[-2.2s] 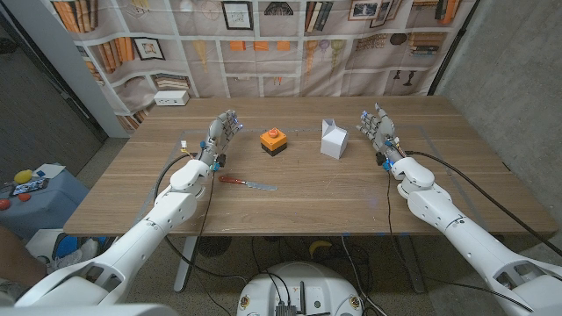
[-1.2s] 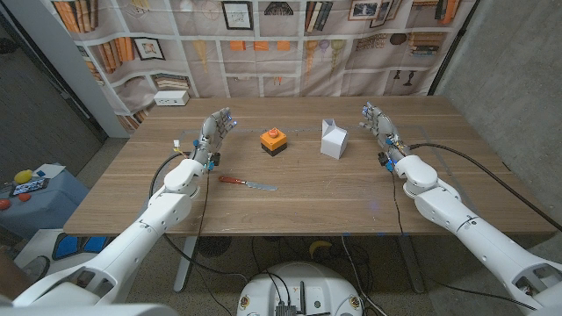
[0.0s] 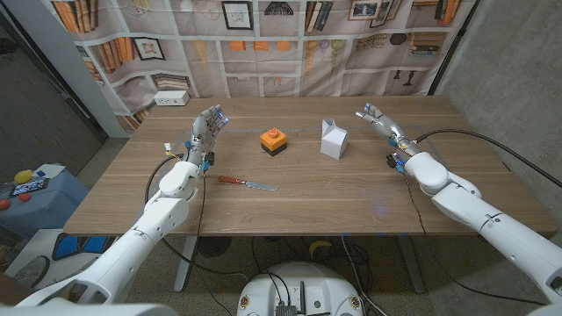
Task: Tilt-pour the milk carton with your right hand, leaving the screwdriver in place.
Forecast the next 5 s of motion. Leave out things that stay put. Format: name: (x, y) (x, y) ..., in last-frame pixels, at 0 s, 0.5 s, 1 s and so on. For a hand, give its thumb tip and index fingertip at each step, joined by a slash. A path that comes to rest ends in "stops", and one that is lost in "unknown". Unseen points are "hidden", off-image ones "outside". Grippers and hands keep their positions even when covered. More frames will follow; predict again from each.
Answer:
left robot hand: (209, 116)/(220, 110) (208, 117)/(218, 111) (208, 119)/(217, 113) (207, 121)/(216, 115) (207, 122)/(216, 116) (208, 123)/(218, 117) (209, 124)/(221, 118) (212, 123)/(223, 117) (215, 123)/(224, 117) (218, 121)/(226, 116) (220, 122)/(228, 118)
right robot hand: (357, 113)/(366, 105) (351, 121)/(366, 106) (345, 130)/(359, 110) (339, 138)/(353, 116) (334, 144)/(348, 122) (331, 147)/(344, 125) (329, 148)/(341, 126) (328, 147)/(340, 126) (327, 147)/(338, 126) (327, 147)/(336, 127) (328, 148)/(336, 130)

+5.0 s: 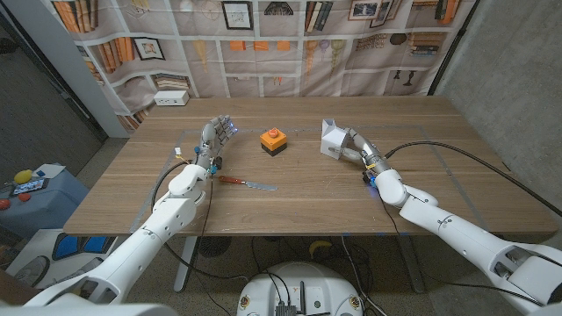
white milk carton: (334, 140) (334, 140) (334, 136) (337, 132) (342, 128) (346, 125) (350, 124) (353, 124) (355, 125) (358, 127) (361, 129)
right robot hand: (328, 148)/(335, 130) (330, 147)/(336, 130) (331, 143)/(337, 127) (335, 139)/(341, 122) (340, 136)/(345, 118) (344, 133)/(349, 114) (349, 132)/(353, 114) (352, 132)/(356, 113) (354, 132)/(357, 113) (358, 134)/(359, 115) (361, 136)/(361, 116)

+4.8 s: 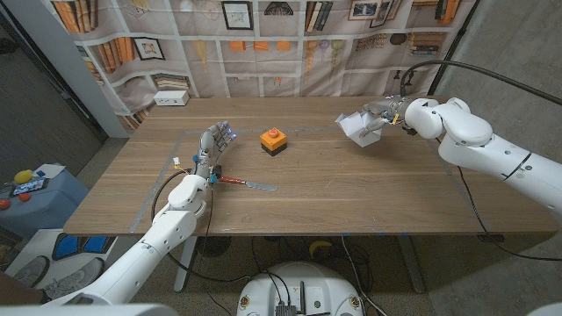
white milk carton: (360, 128) (362, 129) (365, 130) (368, 131) (371, 130) (373, 129) (372, 128) (368, 129) (363, 128) (359, 126) (358, 121)
right robot hand: (360, 135)/(361, 116) (363, 136)/(362, 117) (366, 137)/(364, 118) (370, 138)/(367, 118) (374, 138)/(369, 118) (375, 137)/(371, 117) (375, 136)/(371, 117) (370, 137)/(367, 118) (364, 136)/(363, 116) (360, 133)/(360, 113) (357, 129)/(360, 110)

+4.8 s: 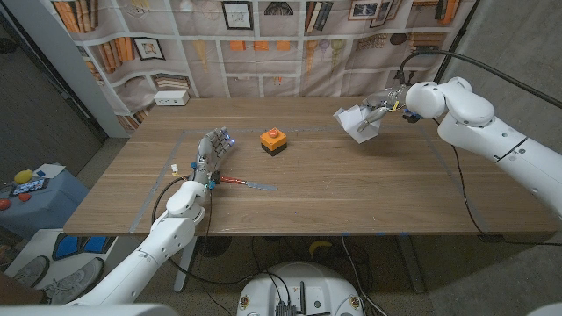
white milk carton: (358, 123) (357, 119) (355, 119) (355, 120) (355, 121) (353, 124) (351, 127) (349, 130) (347, 132) (348, 135) (348, 137)
right robot hand: (358, 130)/(360, 111) (356, 126)/(359, 108) (354, 126)/(359, 108) (353, 126)/(359, 109) (352, 128)/(359, 111) (350, 131)/(357, 114) (347, 134)/(356, 117) (344, 137)/(354, 120) (343, 140)/(353, 122) stops

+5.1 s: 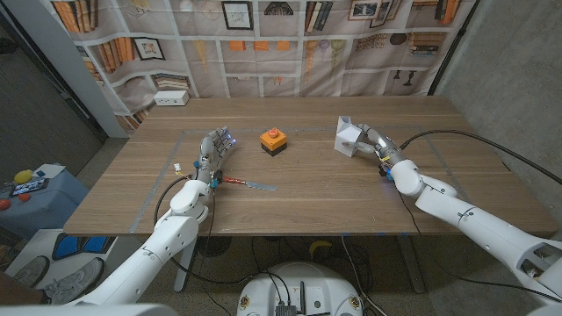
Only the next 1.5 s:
robot's right hand: (348, 134) (349, 133) (353, 131) (357, 125)

